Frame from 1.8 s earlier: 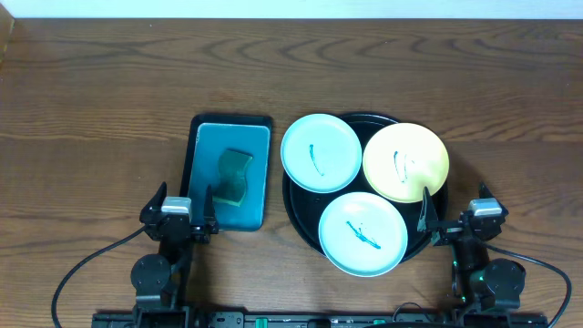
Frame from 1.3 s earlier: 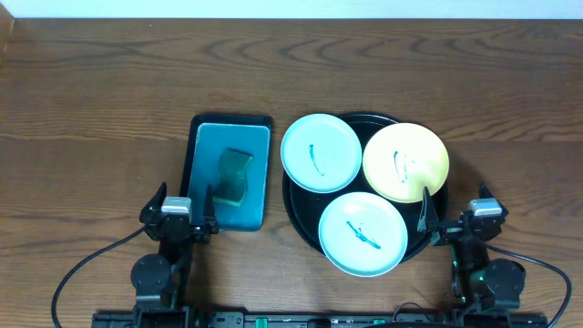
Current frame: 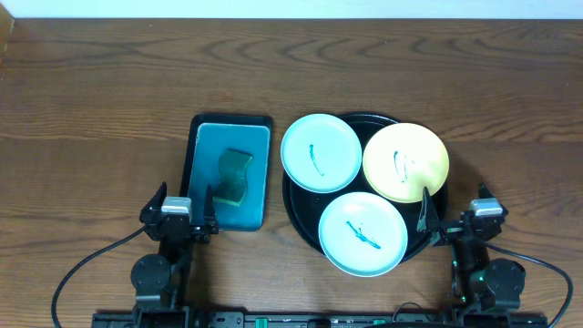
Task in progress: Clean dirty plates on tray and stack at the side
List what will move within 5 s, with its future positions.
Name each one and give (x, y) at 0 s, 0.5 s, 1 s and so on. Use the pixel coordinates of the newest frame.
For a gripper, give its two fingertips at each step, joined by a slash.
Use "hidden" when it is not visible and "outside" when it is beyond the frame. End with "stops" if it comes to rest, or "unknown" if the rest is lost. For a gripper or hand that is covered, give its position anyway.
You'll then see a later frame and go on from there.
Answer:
green and yellow sponge: (232, 178) (232, 178) (232, 178) (232, 178) (232, 178) (232, 178) (232, 178) (232, 177) (231, 167) (232, 167) (232, 162)
robot's left gripper: (168, 185)/(208, 188) (171, 189)/(210, 190) (169, 181)/(209, 180) (176, 179)/(214, 177) (184, 146)/(218, 145) (222, 167)/(242, 168) (224, 175)/(243, 176) (232, 177)/(234, 177) (228, 164)/(230, 164) (230, 165)/(232, 165) (230, 160)/(232, 160)
robot's right gripper: (425, 188)/(476, 183) (423, 190)/(470, 188) (425, 175)/(472, 176) (426, 165)/(473, 170) (426, 165)/(473, 169) (426, 165)/(473, 169) (426, 165)/(473, 169) (426, 165)/(473, 169) (425, 171)/(472, 175) (414, 181)/(455, 186) (414, 179)/(453, 183)

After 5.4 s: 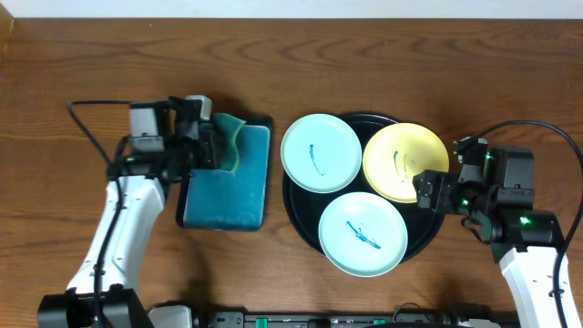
green and yellow sponge: (227, 142) (230, 138) (230, 138) (230, 138) (226, 141) (223, 147) (240, 146) (303, 145) (342, 190) (363, 212) (371, 224)
robot's left gripper: (223, 140)/(225, 140) (223, 136)/(225, 136) (224, 136)/(226, 136) (224, 136)/(226, 136) (222, 136)/(223, 136) (220, 150)/(223, 151) (234, 128)/(236, 129) (303, 145)/(305, 145) (347, 190)/(349, 190) (363, 210)/(365, 210) (370, 221)/(373, 221)
robot's right gripper: (414, 179)/(453, 183) (415, 177)/(453, 181) (415, 177)/(452, 180) (415, 176)/(452, 180) (415, 176)/(452, 180) (415, 176)/(452, 180) (415, 176)/(452, 180) (410, 197)/(444, 202) (398, 219)/(420, 225) (398, 221)/(409, 223) (402, 232)/(402, 232)

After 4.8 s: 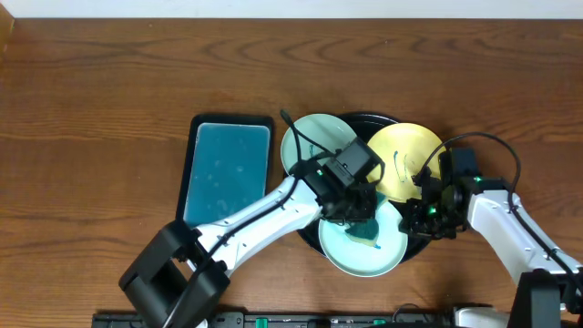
green and yellow sponge: (365, 220) (379, 231) (360, 230) (351, 224) (368, 224) (376, 228) (341, 218) (347, 202) (380, 227) (361, 219) (295, 185)
robot's left gripper: (366, 213)/(369, 213) (380, 224)/(383, 224) (370, 230)/(372, 229) (330, 214)/(332, 213) (366, 216)/(369, 216) (372, 222)/(374, 222) (332, 214)/(334, 214) (340, 194)/(343, 194) (374, 218)/(376, 218) (335, 215)/(338, 215) (288, 173)/(290, 172)

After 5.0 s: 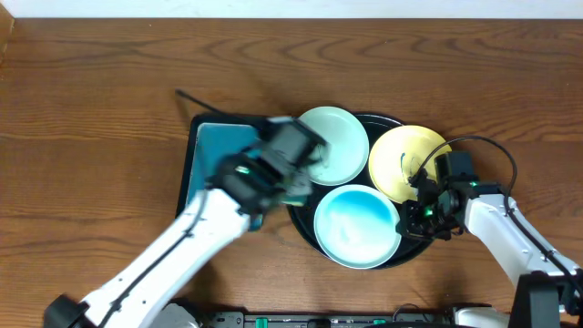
green and yellow sponge: (295, 185) (234, 170) (227, 179) stops
light teal plate: (357, 227) (375, 199) (390, 183) (389, 169) (389, 165) (389, 165) (389, 165) (396, 158) (397, 157) (390, 155) (383, 146)
robot's left gripper: (288, 173)/(290, 172) (226, 159)/(229, 159) (211, 172)/(231, 168) (206, 173)/(237, 168) (206, 173)/(237, 168) (206, 173)/(237, 168) (206, 173)/(237, 168) (206, 173)/(237, 168) (206, 165)/(238, 159) (207, 162)/(238, 157) (207, 159)/(238, 154)
robot's right gripper: (398, 229)/(398, 229) (420, 199)/(420, 199) (430, 173)/(430, 173) (423, 157)/(423, 157) (424, 153)/(424, 153) (424, 153)/(424, 153) (424, 153)/(424, 153) (434, 147)/(434, 147) (425, 146)/(425, 146) (408, 144)/(408, 144) (404, 138)/(404, 138)

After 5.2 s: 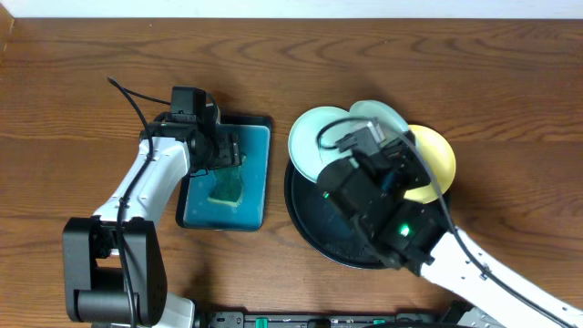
light teal plate: (381, 141) (414, 128) (494, 140) (508, 160) stops
yellow plate: (412, 165) (412, 165) (412, 165) (412, 165) (412, 165) (412, 165) (409, 165) (404, 174) (398, 193) (386, 203) (377, 210)
robot's right gripper: (409, 135)/(409, 135) (462, 132)/(462, 132) (543, 160)/(543, 160) (542, 188)/(542, 188) (509, 159)/(521, 172) (450, 152)/(466, 159) (439, 162)/(447, 164) (443, 179)/(443, 179) (437, 209)/(437, 209) (423, 215)/(423, 215) (414, 213)/(422, 215)

